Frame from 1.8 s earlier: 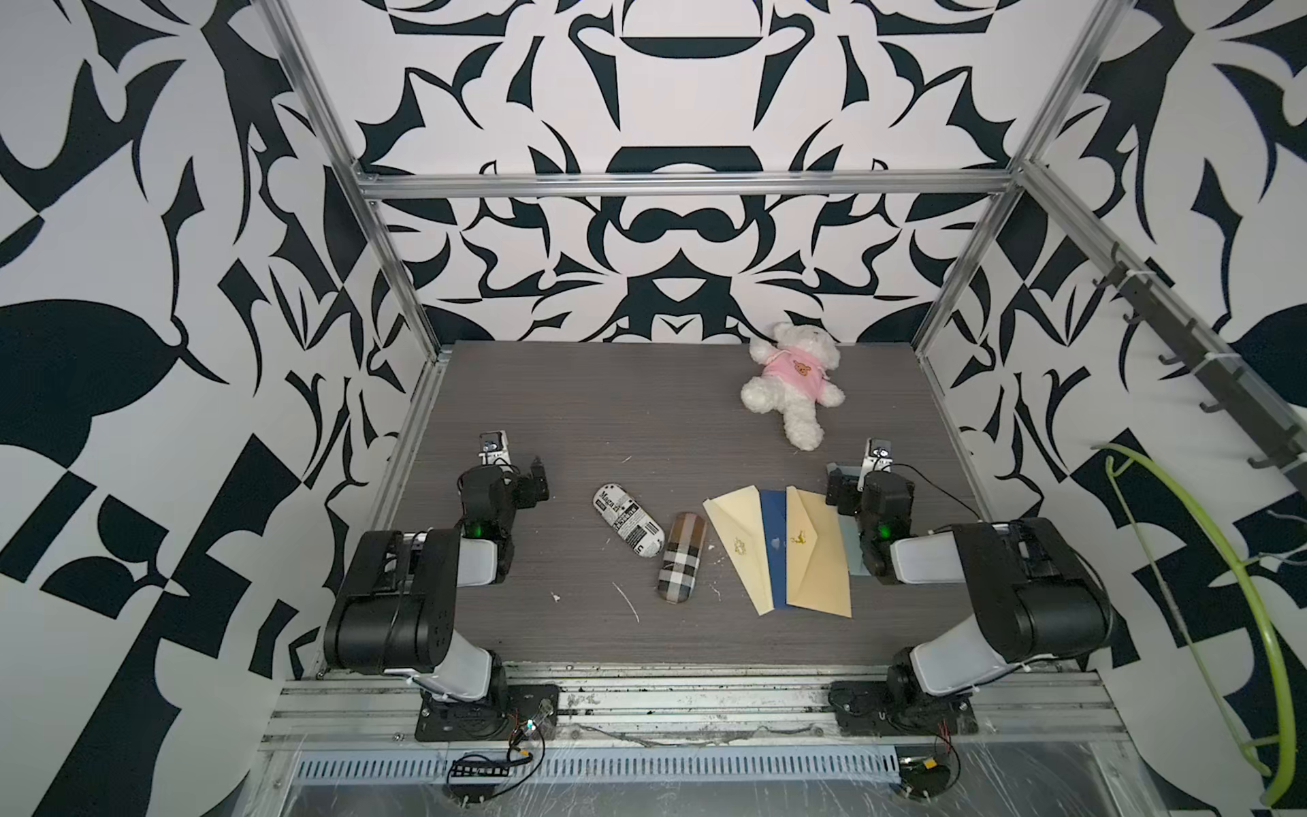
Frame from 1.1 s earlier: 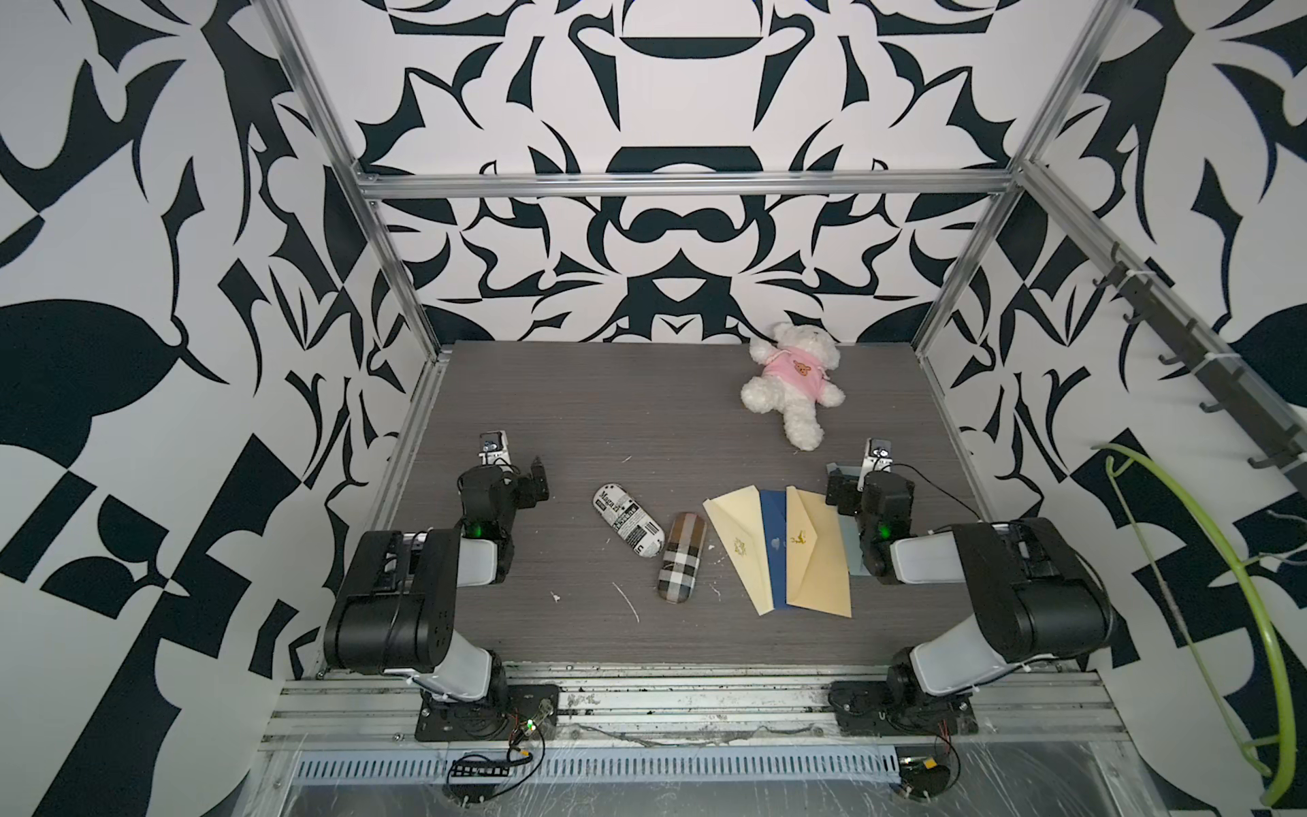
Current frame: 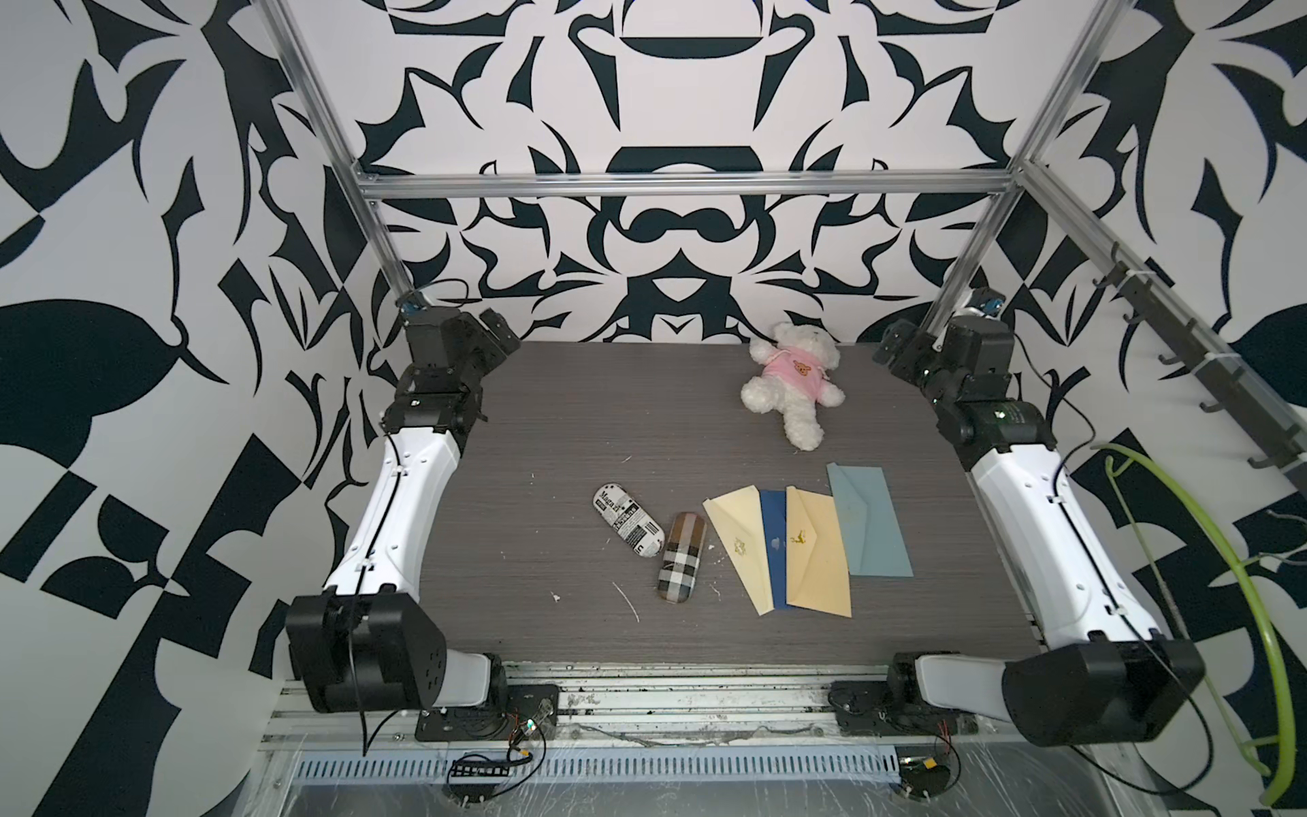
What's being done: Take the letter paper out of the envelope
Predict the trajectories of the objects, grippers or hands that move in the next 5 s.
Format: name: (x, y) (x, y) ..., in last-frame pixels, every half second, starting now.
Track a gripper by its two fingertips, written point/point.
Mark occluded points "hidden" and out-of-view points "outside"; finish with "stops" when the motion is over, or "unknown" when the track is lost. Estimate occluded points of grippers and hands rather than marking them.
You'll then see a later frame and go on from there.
light blue envelope: (870, 521) (870, 521) (870, 521) (870, 521) (874, 523) (864, 484) (768, 446) (673, 408) (656, 403) (655, 371) (657, 327)
robot's left gripper: (463, 353)/(507, 319) (584, 454)/(625, 437) (629, 482)/(668, 471) (635, 486)/(672, 475) (637, 483)/(674, 472) (643, 456)/(681, 443) (626, 386)/(654, 351) (621, 401)/(640, 353) (629, 403)/(632, 392) (618, 368)/(619, 368) (616, 328)/(616, 328)
robot's right gripper: (888, 332)/(942, 359) (876, 465)/(916, 481) (854, 501)/(886, 511) (838, 507)/(863, 514) (842, 510)/(846, 511) (859, 452)/(861, 452) (790, 406)/(792, 405) (707, 423)/(708, 421) (679, 423)/(679, 422) (682, 439)/(703, 410) (744, 361)/(772, 380)

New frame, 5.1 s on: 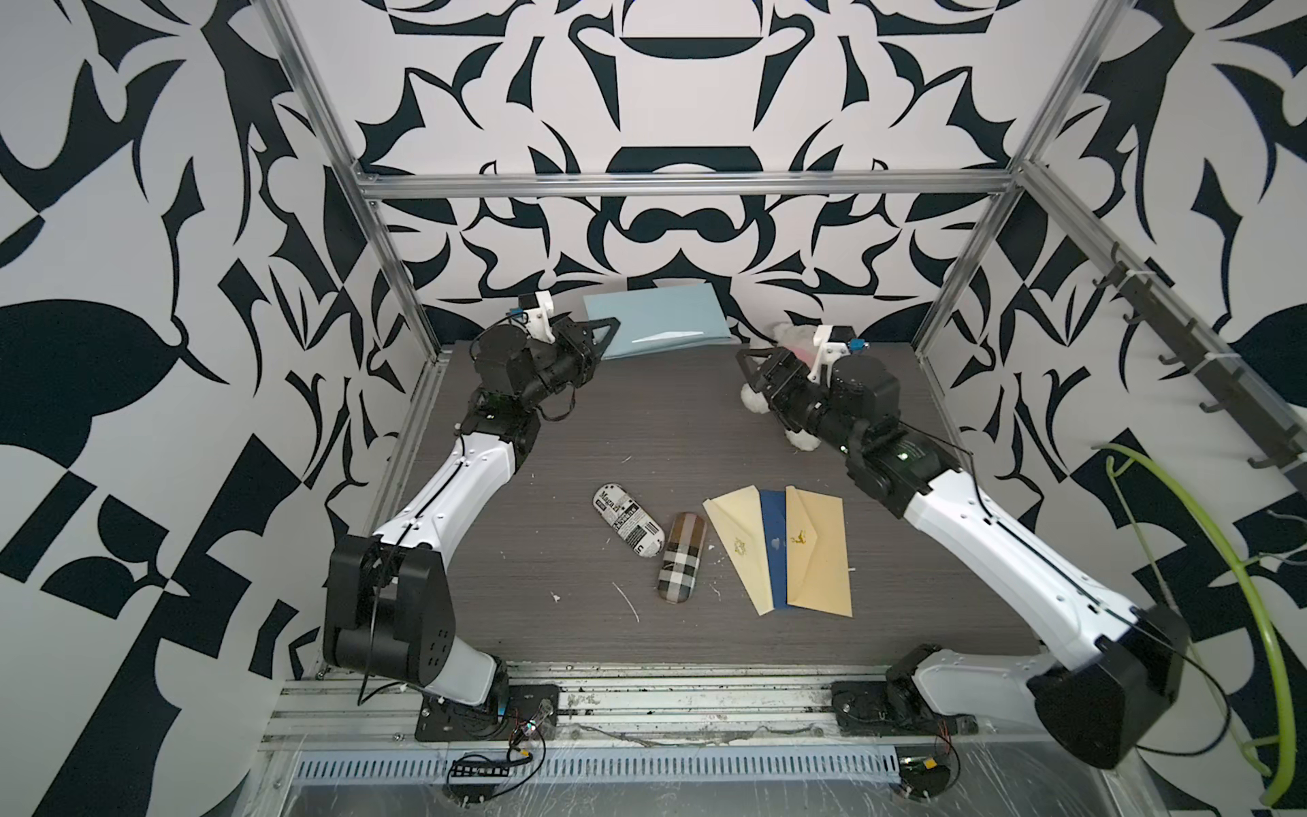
light blue envelope: (658, 319) (664, 322) (671, 326) (675, 328) (678, 350) (690, 373) (706, 394) (699, 400) (687, 401) (682, 396) (687, 379)
robot's left gripper: (618, 323)/(618, 323) (628, 324)/(628, 324) (632, 327)/(632, 326) (635, 330)/(635, 329) (634, 334)/(636, 330) (615, 334)/(639, 314) (635, 370)/(654, 358) (642, 399)/(656, 387) (656, 403)/(660, 399) (660, 386)/(660, 386) (666, 372)/(667, 372)
robot's right gripper: (738, 354)/(758, 381) (717, 336)/(718, 375) (728, 317)/(725, 364) (711, 340)/(710, 364) (715, 357)/(715, 358) (762, 335)/(763, 336) (737, 370)/(738, 371) (710, 375)/(711, 376) (703, 379)/(703, 379) (715, 374)/(718, 382) (713, 392)/(719, 402)

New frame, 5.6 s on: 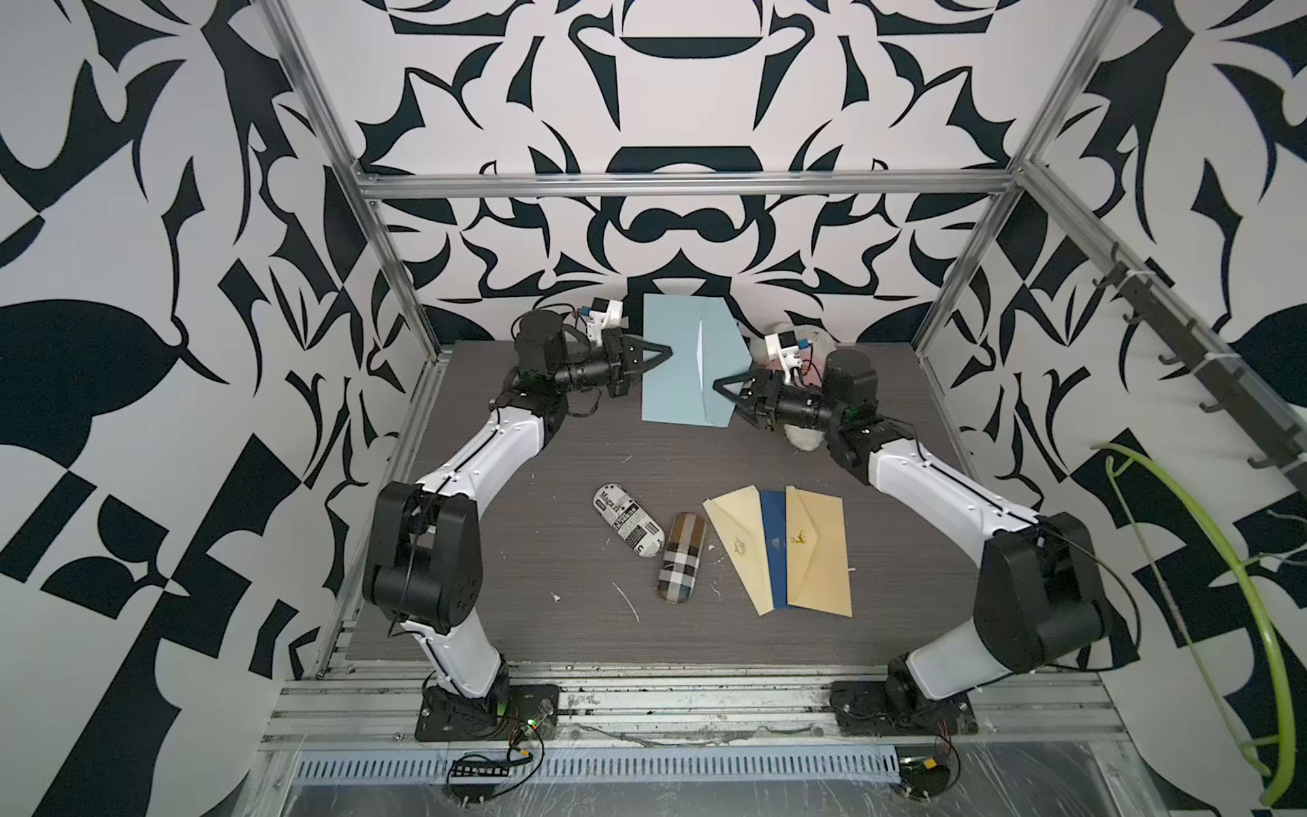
light blue envelope: (692, 359) (688, 355) (690, 362) (729, 370) (715, 375) (700, 380) (703, 382) (703, 386) (704, 390) stops
robot's left gripper: (671, 353)/(671, 353) (670, 349)/(671, 349) (668, 358)/(671, 347) (657, 363)/(670, 344) (704, 371)/(722, 358) (693, 379)/(710, 370) (692, 387)/(705, 380) (700, 384)/(700, 384) (700, 384)/(700, 384) (704, 379)/(704, 379) (695, 392)/(713, 381)
robot's right gripper: (715, 385)/(720, 395) (701, 383)/(703, 392) (703, 383)/(703, 384) (740, 391)/(741, 391) (730, 400)/(731, 400) (716, 403)/(717, 402) (713, 406)/(714, 406) (712, 411)/(713, 410) (714, 412)/(715, 411) stops

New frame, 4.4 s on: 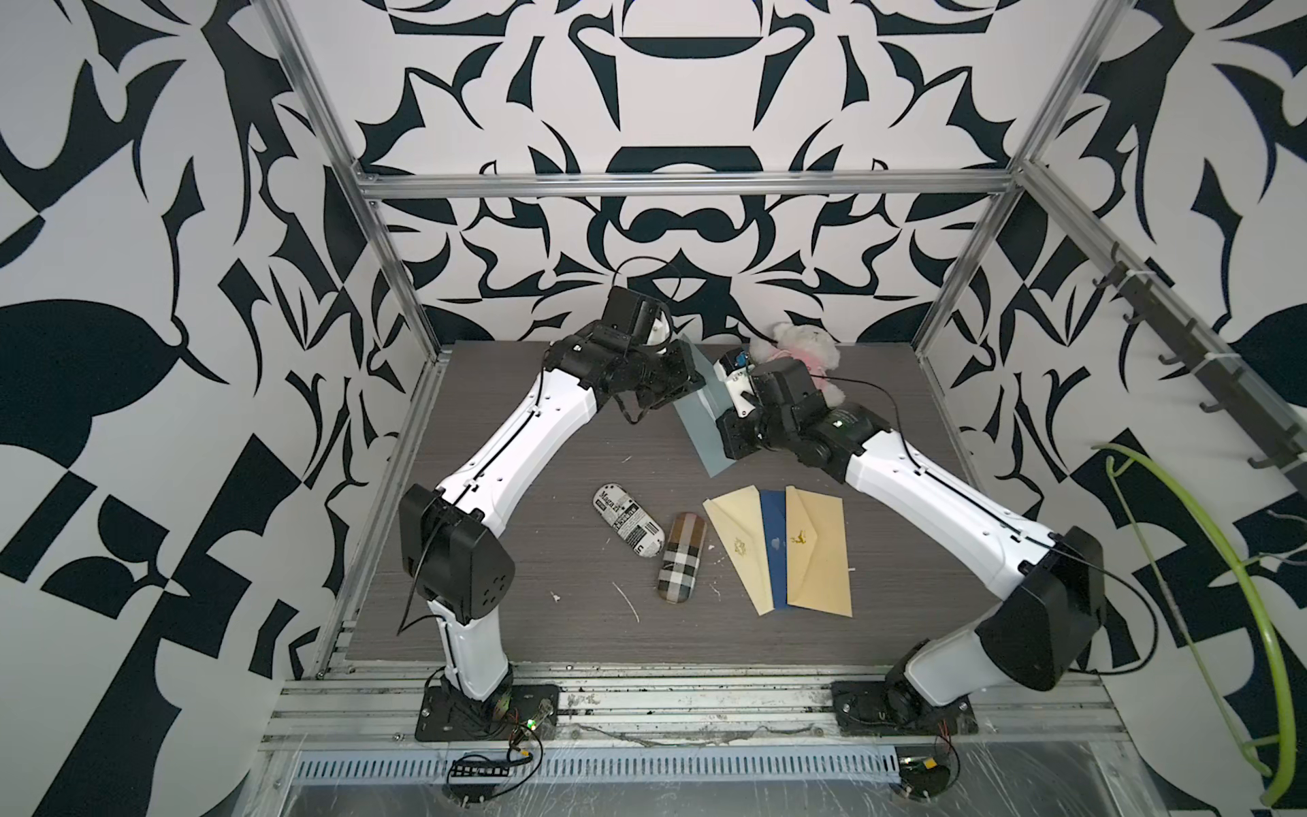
robot's left gripper: (703, 382)/(703, 382) (694, 391)/(710, 381) (695, 394)/(714, 385) (698, 400)/(710, 395) (707, 398)/(707, 398) (706, 391)/(707, 391) (706, 389)/(716, 384) (701, 407)/(718, 400) (711, 404)/(711, 404) (707, 397)/(708, 397) (673, 414)/(705, 399)

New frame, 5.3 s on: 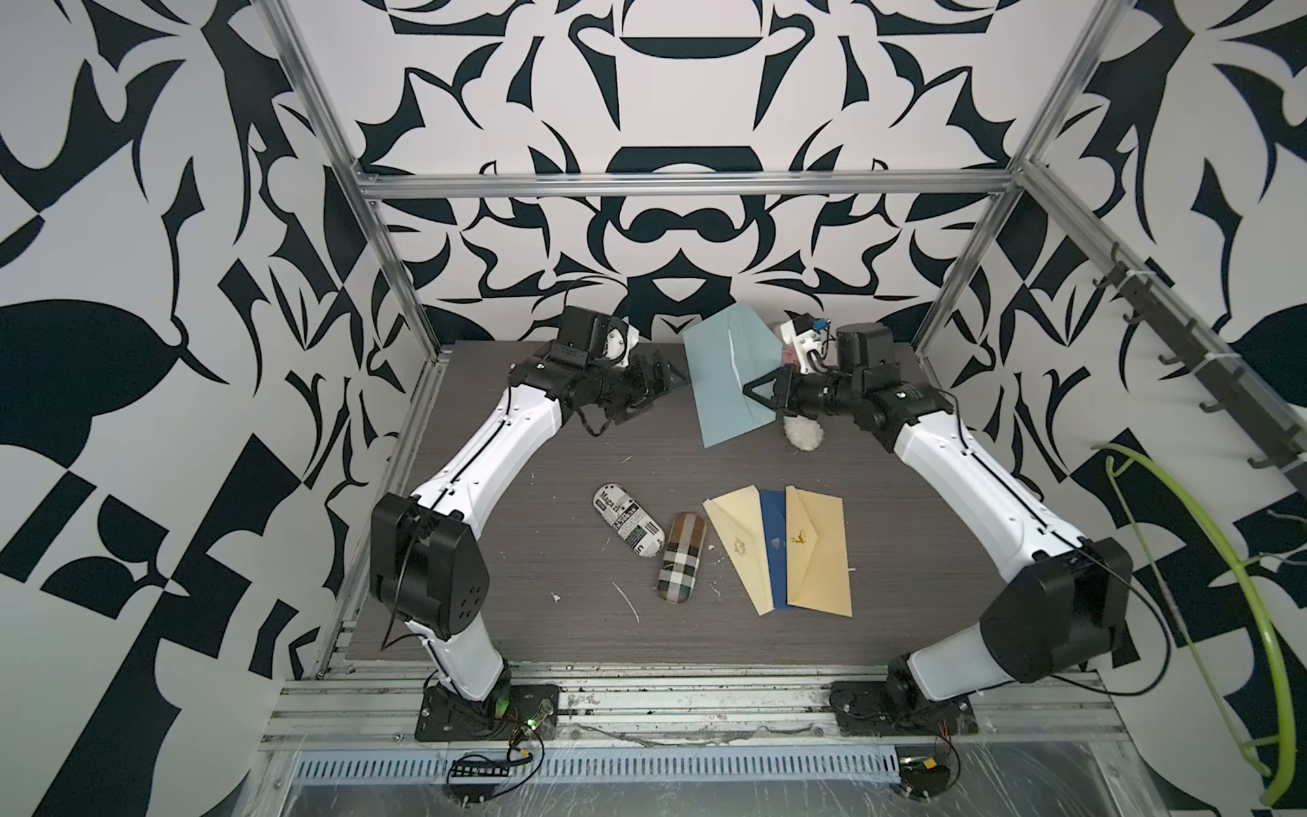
light blue envelope: (733, 372) (731, 353) (725, 347) (729, 335) (731, 326) (735, 338) (739, 355) (717, 370) (714, 373) stops
robot's left gripper: (657, 405)/(692, 382) (682, 390)/(707, 372) (700, 371)/(702, 369) (709, 352)/(709, 352) (711, 348)/(711, 348) (708, 354)/(713, 345) (681, 353)/(700, 338) (704, 358)/(715, 352) (697, 369)/(710, 362) (698, 375)/(710, 369) (708, 376)/(709, 375)
robot's right gripper: (743, 390)/(744, 391) (741, 366)/(741, 367) (736, 363)/(737, 364) (747, 358)/(748, 364) (742, 354)/(741, 362) (741, 357)/(740, 358) (752, 387)/(753, 387) (735, 399)/(736, 398) (728, 400)/(730, 400) (726, 407)/(728, 406) (726, 411)/(727, 410)

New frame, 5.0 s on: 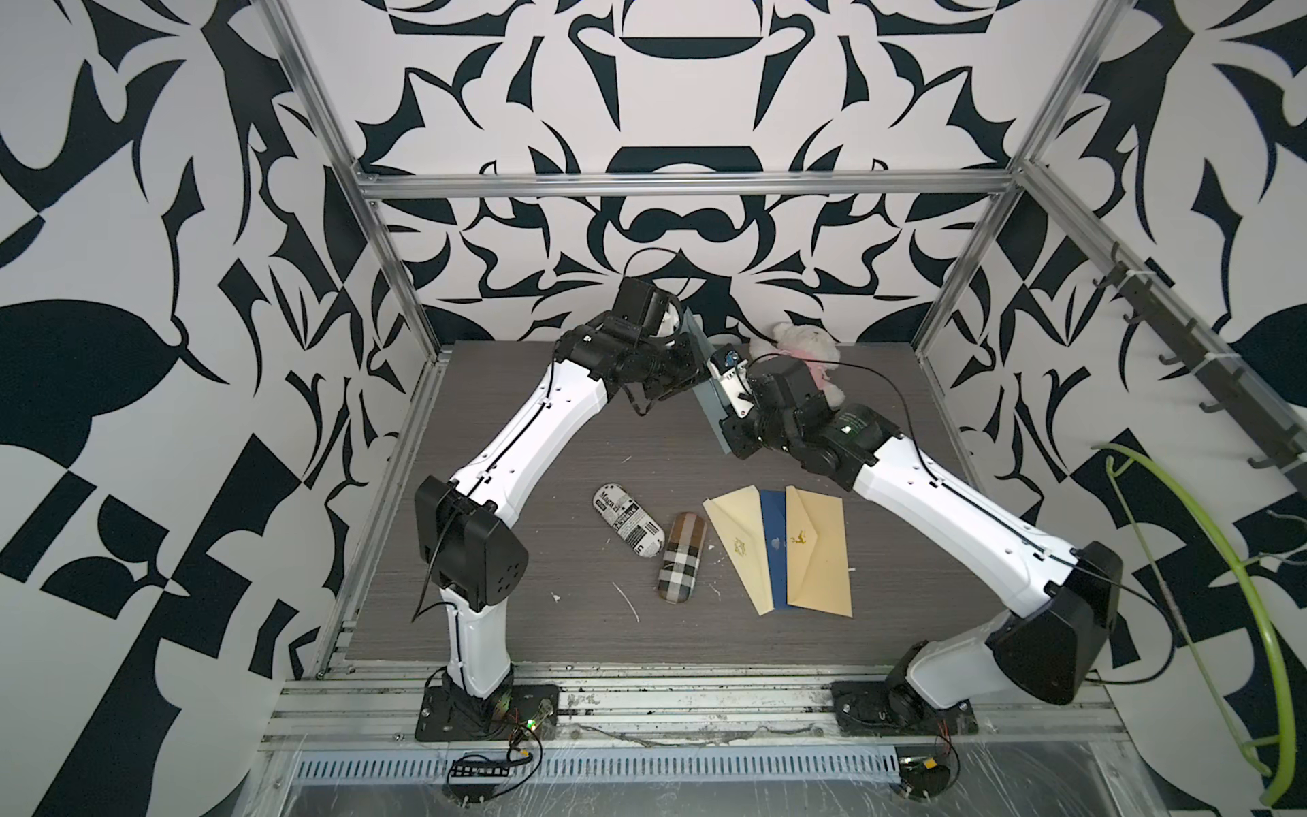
robot's left gripper: (708, 376)/(709, 375) (710, 378)/(710, 378) (714, 368)/(716, 367) (703, 388)/(720, 378) (700, 391)/(720, 382) (707, 391)/(716, 386) (711, 393)/(717, 390) (711, 396)/(717, 392) stops

